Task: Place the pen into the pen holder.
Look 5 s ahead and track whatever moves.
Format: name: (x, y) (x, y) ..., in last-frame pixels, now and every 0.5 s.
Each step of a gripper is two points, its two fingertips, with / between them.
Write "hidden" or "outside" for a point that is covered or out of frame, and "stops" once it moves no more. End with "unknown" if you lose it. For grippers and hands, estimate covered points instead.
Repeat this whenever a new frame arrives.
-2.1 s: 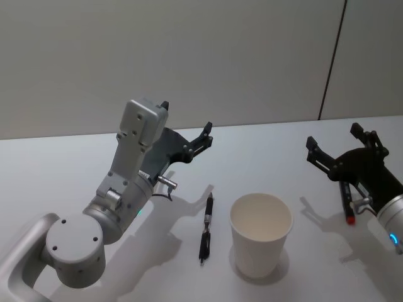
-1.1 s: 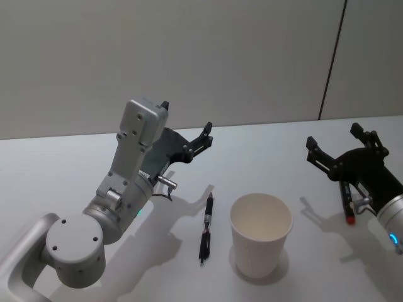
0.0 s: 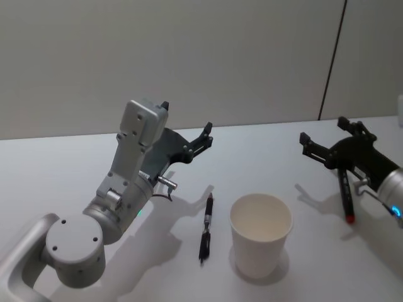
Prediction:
robot's right gripper: (302, 135)/(338, 119) (300, 109)/(332, 95) (301, 84)/(333, 72) (301, 78)/(334, 66) (312, 87)/(347, 77) (329, 100)/(367, 94) (333, 106)/(371, 100) (321, 117)/(358, 110) (316, 121)/(353, 114) (319, 131)/(356, 125) (318, 147)/(356, 142)

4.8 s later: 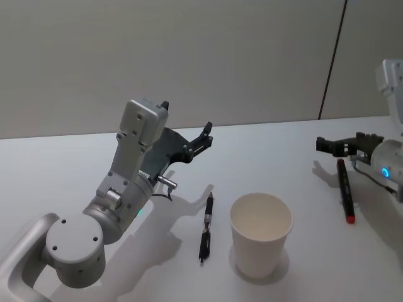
robot's right gripper: (319, 141)/(357, 136) (318, 154)/(356, 150) (319, 160)/(357, 157) (320, 162)/(358, 158) (319, 167)/(356, 163) (318, 171)/(355, 166) (317, 171)/(355, 167) (323, 171)/(348, 168) (333, 170)/(340, 169) stops

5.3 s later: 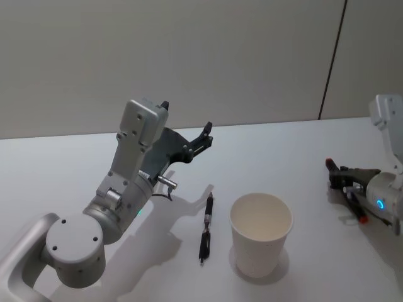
black marker with red ends: (346, 191) (336, 174) (324, 150) (314, 130) (307, 121) (297, 125) (286, 131) (273, 141) (252, 158) (237, 161) (238, 168)
robot's right gripper: (333, 170)/(340, 169) (324, 153)/(331, 153) (313, 126)/(320, 126) (305, 102)/(311, 102) (298, 93)/(304, 93) (286, 98)/(293, 96) (272, 104)/(279, 100) (256, 119)/(262, 115) (235, 141)/(240, 136) (217, 134)/(223, 129) (219, 152)/(225, 146)

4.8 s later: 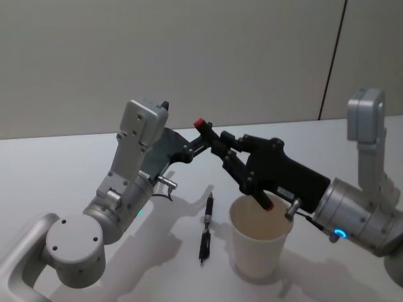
black marker with red ends: (234, 165) (244, 173) (250, 179) (249, 203) (247, 217) (246, 221) stops
robot's right gripper: (215, 145)/(221, 139) (228, 155)/(234, 149) (235, 158)/(242, 153) (237, 160)/(244, 154) (228, 165)/(251, 146) (223, 170)/(262, 138) (273, 128)/(318, 98) (329, 95)/(380, 70) (338, 97)/(389, 74) (366, 115)/outside (399, 140)/outside

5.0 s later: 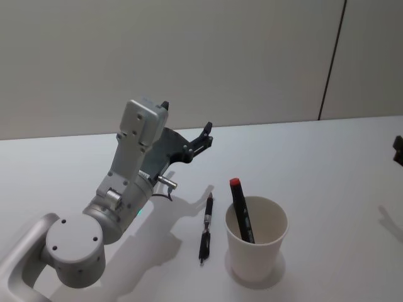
robot's left gripper: (167, 106)/(208, 127) (170, 124)/(210, 143) (152, 146)/(193, 163) (146, 155)/(187, 171) (159, 165)/(199, 181) (167, 182)/(208, 197) (171, 194)/(211, 210) (176, 200)/(216, 218) (183, 205)/(221, 225) (187, 210)/(225, 231) (182, 212)/(221, 230)
robot's right gripper: (399, 140)/outside outside outside stops

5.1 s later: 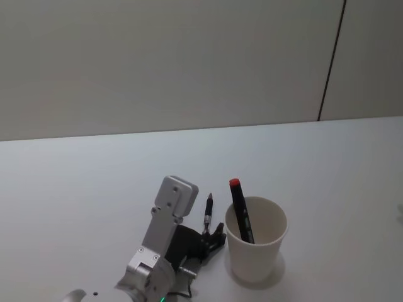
black ballpoint pen: (207, 228) (207, 228) (207, 228) (205, 228) (199, 226) (196, 226) (196, 226) (189, 212) (176, 176) (168, 136) (163, 111)
robot's left gripper: (180, 212)/(219, 229) (177, 212)/(216, 227) (179, 214)/(218, 230) (186, 217)/(213, 228) (194, 221)/(203, 225) (195, 222)/(201, 225) (195, 222)/(201, 225) (188, 211)/(194, 214) (172, 173)/(178, 176) (161, 134)/(168, 136) (160, 86)/(168, 88)

